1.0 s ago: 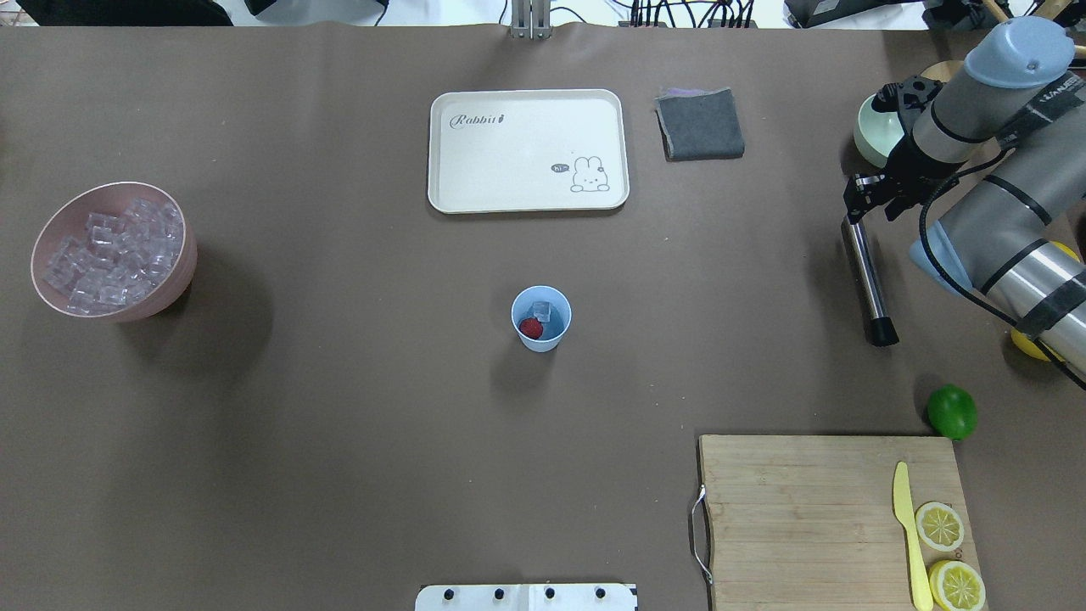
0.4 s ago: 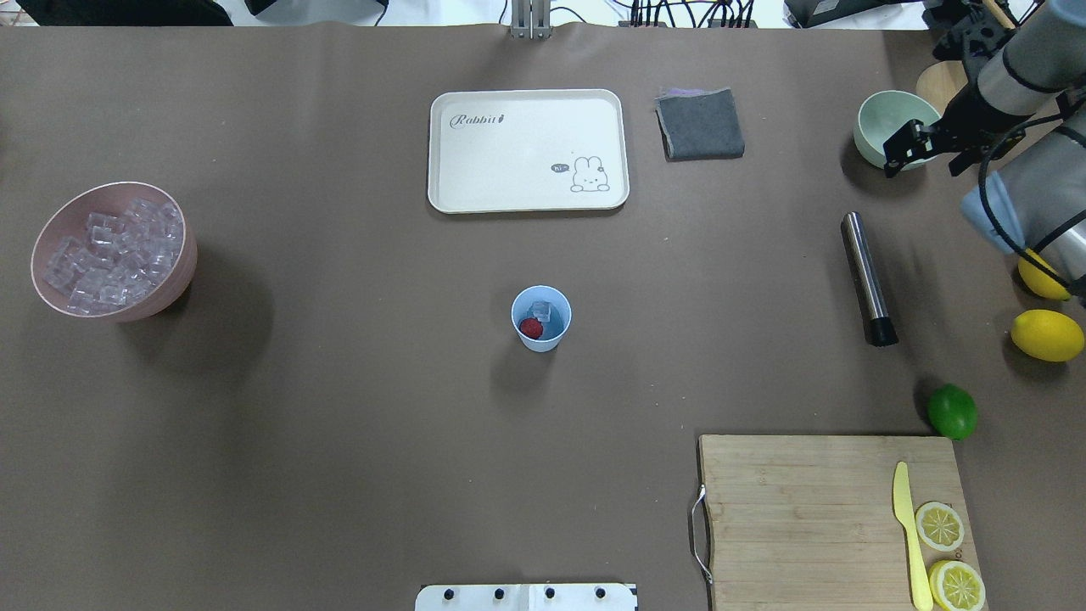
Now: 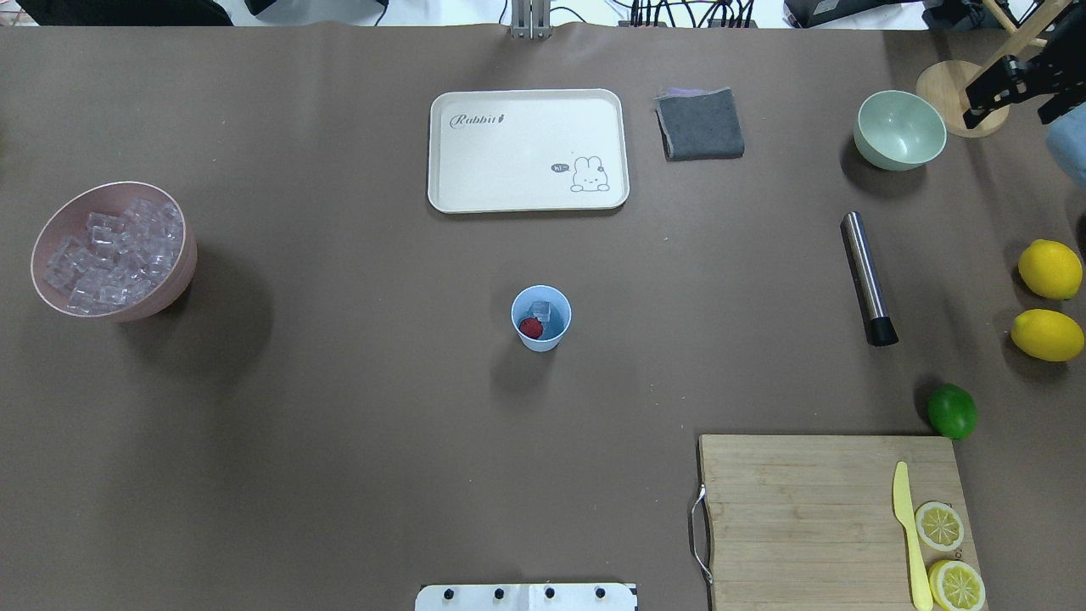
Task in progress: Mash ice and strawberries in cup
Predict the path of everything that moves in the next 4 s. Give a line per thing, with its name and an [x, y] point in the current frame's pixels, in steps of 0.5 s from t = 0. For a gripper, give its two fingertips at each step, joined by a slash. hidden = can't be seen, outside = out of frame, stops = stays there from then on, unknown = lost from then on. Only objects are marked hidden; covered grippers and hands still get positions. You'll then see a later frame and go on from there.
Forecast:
robot's right gripper: [971, 123]/[1041, 118] [1076, 140]/outside outside outside outside outside stops

